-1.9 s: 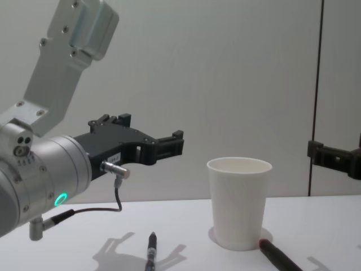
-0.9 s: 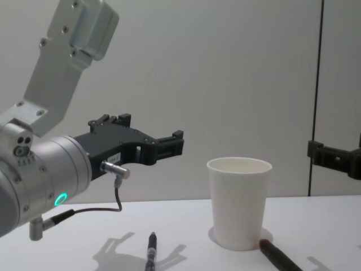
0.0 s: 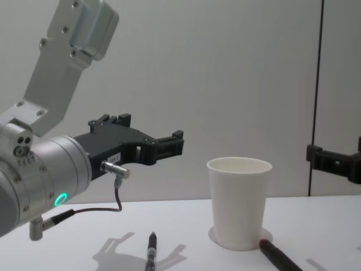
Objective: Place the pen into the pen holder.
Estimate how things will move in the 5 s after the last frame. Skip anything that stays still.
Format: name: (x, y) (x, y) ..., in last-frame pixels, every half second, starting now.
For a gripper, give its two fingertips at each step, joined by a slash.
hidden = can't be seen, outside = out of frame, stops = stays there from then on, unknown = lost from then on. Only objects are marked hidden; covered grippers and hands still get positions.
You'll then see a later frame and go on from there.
right gripper: (312, 152)/(360, 143) (324, 168)/(360, 159) (327, 197)/(360, 185) (314, 225)/(360, 211) (287, 236)/(340, 222) (268, 244)/(321, 231) (257, 251)/(310, 237) (249, 258)/(303, 243) (251, 263)/(305, 251) (253, 266)/(307, 256) (256, 266)/(305, 257)

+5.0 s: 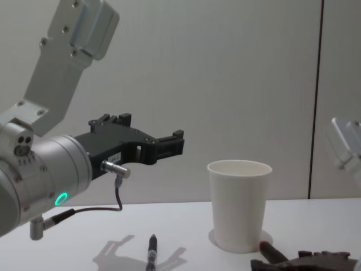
black marker with red ends: (289, 267) (289, 267) (289, 267) (292, 268) (300, 269) (308, 270) (323, 265) (342, 235) (355, 180) (356, 128) (338, 106)
right gripper: (257, 266)/(305, 257) (259, 265)/(302, 257) (264, 263)/(299, 257) (273, 263)/(300, 257) (285, 265)/(306, 259) (298, 267)/(313, 261) (314, 261)/(328, 254) (331, 228)/(345, 220) (342, 172)/(358, 163) (339, 113)/(356, 104) (316, 89)/(333, 79)

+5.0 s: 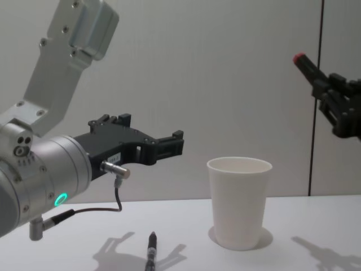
black marker with red ends: (340, 107) (311, 100) (285, 98) (261, 100) (242, 107) (229, 115) (221, 143) (232, 175) (240, 183) stops
white paper cup: (239, 202) (239, 202) (239, 202) (239, 202) (238, 202) (236, 201) (233, 200) (230, 198) stops
right gripper: (318, 89)/(335, 80) (290, 82)/(306, 73) (265, 82)/(280, 74) (243, 85)/(257, 77) (225, 93)/(238, 85) (213, 101)/(225, 94) (202, 108)/(217, 99) (191, 113)/(220, 97) (196, 111)/(235, 92) (221, 105)/(264, 86) (247, 103)/(293, 87)

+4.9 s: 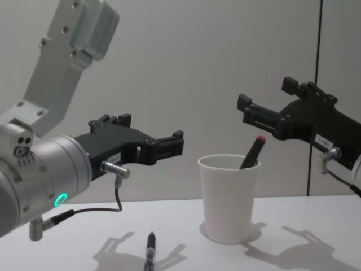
left gripper: (126, 119)/(178, 135) (126, 119)/(178, 135) (126, 119)/(178, 135) (126, 119)/(178, 135) (126, 120)/(179, 137) (123, 130)/(176, 146) (117, 148)/(172, 164) (120, 181)/(178, 196) (134, 213)/(192, 229) (132, 226)/(191, 241) (130, 239)/(190, 252)
right gripper: (243, 102)/(289, 84) (262, 111)/(309, 97) (286, 127)/(334, 116) (311, 145)/(360, 137) (313, 147)/(360, 139) stops

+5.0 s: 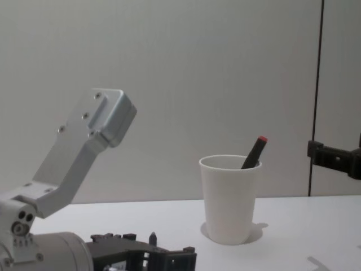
black ballpoint pen: (151, 262) (151, 262) (151, 262) (151, 262) (151, 262) (151, 262) (151, 262) (151, 262) (155, 262) (155, 260) (142, 248)
left gripper: (130, 239)/(190, 252) (126, 244)/(185, 255) (126, 244)/(186, 257) (129, 246)/(188, 260) (128, 250)/(187, 263) (127, 253)/(186, 266) (127, 254)/(185, 267) (135, 256)/(177, 265) (144, 258)/(166, 264) (146, 257)/(158, 261) (134, 244)/(146, 249)

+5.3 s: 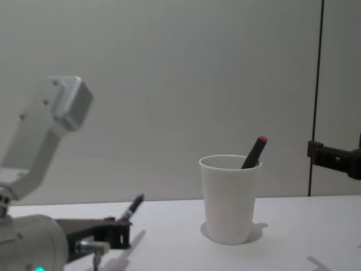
black ballpoint pen: (118, 226) (101, 180) (118, 126) (160, 98) (206, 77) (263, 69) (310, 64) (331, 65) (338, 65) stops
left gripper: (112, 222)/(125, 226) (94, 174)/(105, 177) (109, 124)/(120, 125) (150, 97)/(161, 98) (196, 78)/(207, 79) (249, 71)/(261, 73) (295, 67)/(308, 69) (316, 65)/(330, 68) (322, 65)/(337, 67) (325, 64)/(340, 67) (325, 64)/(340, 67)
right gripper: (314, 148)/(360, 139) (314, 148)/(360, 139) (314, 148)/(360, 139) (314, 148)/(360, 139) (314, 148)/(360, 139) (314, 148)/(360, 139) (313, 148)/(360, 139) (319, 145)/(360, 136) (334, 137)/(360, 129) outside outside

